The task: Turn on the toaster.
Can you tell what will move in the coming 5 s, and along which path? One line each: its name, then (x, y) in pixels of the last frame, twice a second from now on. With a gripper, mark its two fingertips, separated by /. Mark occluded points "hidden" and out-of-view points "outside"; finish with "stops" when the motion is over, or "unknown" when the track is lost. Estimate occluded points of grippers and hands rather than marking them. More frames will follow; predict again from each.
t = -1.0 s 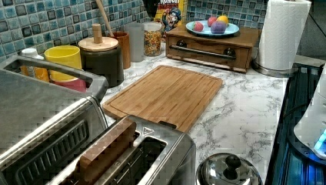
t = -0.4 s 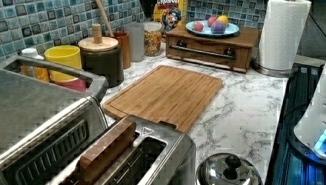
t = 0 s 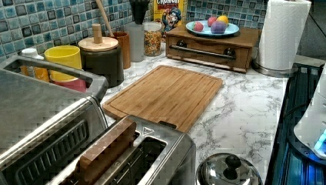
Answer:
brown wooden toast slice: (107, 153) (107, 153) (107, 153) (107, 153) (107, 153) (107, 154) (107, 156) (107, 158) (106, 163) (105, 170) (105, 171)
black robot gripper: (138, 25)/(141, 24) (137, 50)/(139, 49) (150, 74)/(153, 72) (158, 87)/(160, 86) (165, 101)/(168, 99) (167, 112)/(170, 110) (166, 121)/(168, 119) (164, 130)/(167, 128) (165, 137)/(167, 135) (163, 148)/(165, 146) (162, 150)/(164, 148)

